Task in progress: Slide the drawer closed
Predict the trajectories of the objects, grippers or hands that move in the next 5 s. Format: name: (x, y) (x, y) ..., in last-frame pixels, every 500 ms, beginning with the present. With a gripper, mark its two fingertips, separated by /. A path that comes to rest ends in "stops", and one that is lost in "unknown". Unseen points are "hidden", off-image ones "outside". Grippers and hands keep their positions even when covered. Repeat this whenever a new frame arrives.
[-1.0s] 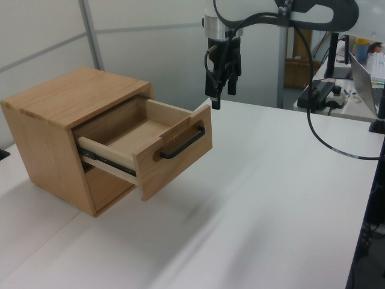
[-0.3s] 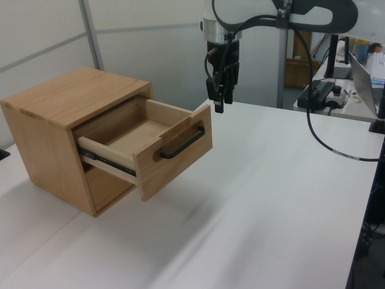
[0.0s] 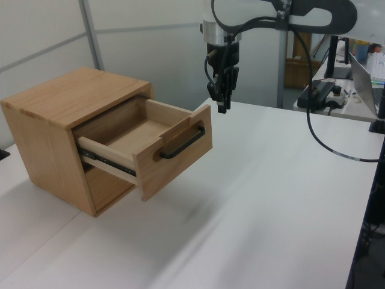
wooden drawer with black handle: (144, 141) (144, 141) (144, 141) (133, 135) (122, 130) (110, 125) (100, 120) (95, 118) stops
gripper: (227, 108)/(222, 113) (221, 127)/(221, 128) (206, 150)/(206, 150) (184, 149)/(184, 149) (171, 143)/(171, 143) (157, 135)/(156, 135) (147, 128)/(147, 128) (138, 124)/(138, 124) (135, 125)/(135, 125) (156, 125)/(156, 125) (192, 132)/(192, 132)

